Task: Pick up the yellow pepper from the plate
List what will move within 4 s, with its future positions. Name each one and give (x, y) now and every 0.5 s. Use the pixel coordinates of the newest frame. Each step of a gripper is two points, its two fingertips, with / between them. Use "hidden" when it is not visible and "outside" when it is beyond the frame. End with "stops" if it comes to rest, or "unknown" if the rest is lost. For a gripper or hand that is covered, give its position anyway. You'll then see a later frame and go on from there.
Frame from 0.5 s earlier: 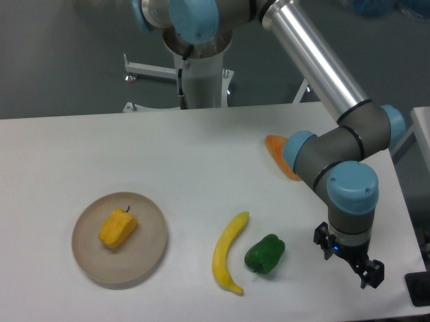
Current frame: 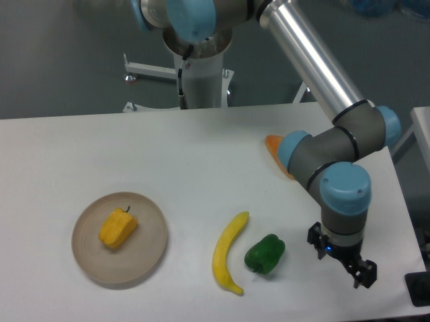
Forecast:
robot gripper: (320, 258)/(357, 286) (257, 238)/(294, 264) (195, 219)/(232, 241) (147, 208)/(185, 228) (119, 208)/(155, 225) (103, 209)/(139, 226) (102, 210)/(135, 227) (105, 212)/(132, 228) (111, 214)/(130, 227)

